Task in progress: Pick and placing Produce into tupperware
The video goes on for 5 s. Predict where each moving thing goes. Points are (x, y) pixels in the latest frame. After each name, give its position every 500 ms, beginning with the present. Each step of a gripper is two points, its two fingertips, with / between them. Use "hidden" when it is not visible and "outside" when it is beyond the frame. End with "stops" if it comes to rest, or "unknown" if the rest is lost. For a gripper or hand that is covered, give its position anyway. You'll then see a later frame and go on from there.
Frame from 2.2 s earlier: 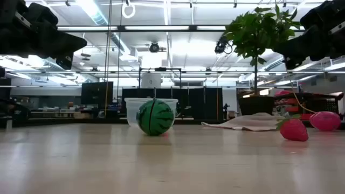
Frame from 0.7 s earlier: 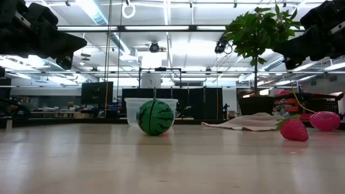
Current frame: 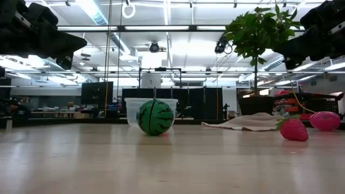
robot's left gripper: (86, 45)/(85, 44) (86, 45)/(85, 43) (86, 45)/(85, 43) (86, 45)/(85, 44) (86, 45)/(85, 44) (86, 45)/(85, 43) (86, 44)/(85, 44) (86, 44)/(85, 44) (86, 43)/(85, 43) (90, 35)/(90, 34) outside
robot's right gripper: (274, 49)/(273, 50) (274, 49)/(273, 50) (274, 49)/(273, 50) (274, 49)/(273, 50) (274, 49)/(273, 50) (274, 49)/(273, 50) (273, 40)/(272, 41) (270, 36)/(269, 38) (270, 37)/(269, 39) (265, 36)/(264, 37) outside

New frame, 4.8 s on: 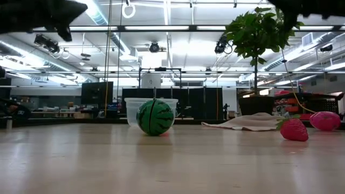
robot's left gripper: (89, 7)/(88, 6) outside outside outside (167, 5)/outside (162, 72)/(160, 67) (163, 76)/(159, 71) (163, 79)/(165, 74) (159, 91)/(178, 78) (146, 111)/(171, 109) (135, 124)/(174, 125)

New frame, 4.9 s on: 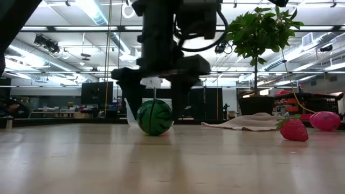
green toy watermelon: (155, 117) (156, 117) (156, 117) (158, 115) (168, 104) (187, 58) (171, 49) (162, 54) (149, 63) (142, 75) (142, 80)
robot's left gripper: (136, 120)/(173, 121) (140, 129)/(182, 129) (144, 129)/(176, 130) (143, 130)/(175, 130) (150, 124)/(181, 122) (181, 72)/(208, 61) (158, 61)/(176, 57) (157, 67)/(172, 66) (147, 63)/(160, 62) (137, 84)/(149, 86) (138, 87)/(148, 88)
robot's right gripper: outside outside outside outside outside outside/(284, 7) (291, 2)/(278, 10) outside/(278, 7) outside/(266, 0) (268, 3)/(259, 4) outside

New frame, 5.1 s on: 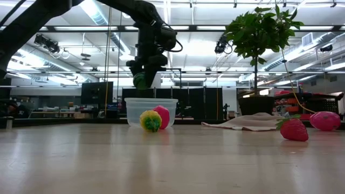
green toy watermelon: (142, 81) (141, 81) (145, 82) (143, 90) (136, 103) (137, 112) (138, 116) stops
robot's left gripper: (140, 87)/(149, 88) (142, 88)/(144, 87) (145, 88)/(145, 88) (144, 99)/(145, 99) (139, 106)/(140, 107) (139, 104)/(140, 105) (139, 70)/(142, 68) (141, 49)/(154, 43) (140, 50)/(161, 44) (152, 81)/(178, 76) (148, 108)/(177, 107)

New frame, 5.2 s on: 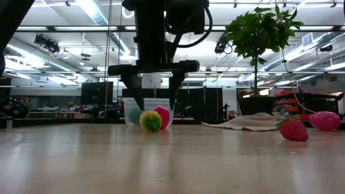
yellow toy pineapple: (150, 121) (150, 121) (150, 121) (150, 121) (150, 121) (152, 118) (156, 112) (163, 76) (162, 45) (148, 32) (140, 53)
robot's left gripper: (142, 109)/(170, 109) (133, 108)/(165, 110) (133, 116)/(166, 118) (133, 124)/(166, 127) (136, 124)/(164, 126) (140, 124)/(160, 126) (145, 118)/(164, 120) (162, 86)/(181, 85) (157, 46)/(172, 43) (147, 40)/(158, 36) (137, 64)/(147, 60)

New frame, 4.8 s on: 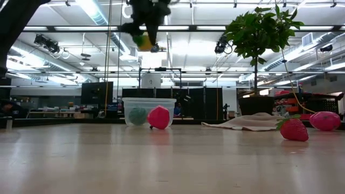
yellow toy pineapple: (143, 41) (136, 69) (135, 84) (137, 90) (138, 95) (138, 99) (136, 103) (135, 107) stops
robot's left gripper: (143, 51)/(153, 46) (136, 81)/(146, 79) (136, 87)/(141, 85) (144, 94)/(145, 95) (141, 96)/(142, 96) (142, 96)/(144, 96) (143, 92)/(146, 91) (151, 56)/(158, 49) (148, 58)/(166, 53) (139, 88)/(164, 89) (148, 94)/(177, 92)
robot's right gripper: outside outside outside outside (231, 0)/(233, 1) (231, 0)/(233, 1) (231, 0)/(233, 1) (231, 0)/(233, 1) outside outside outside

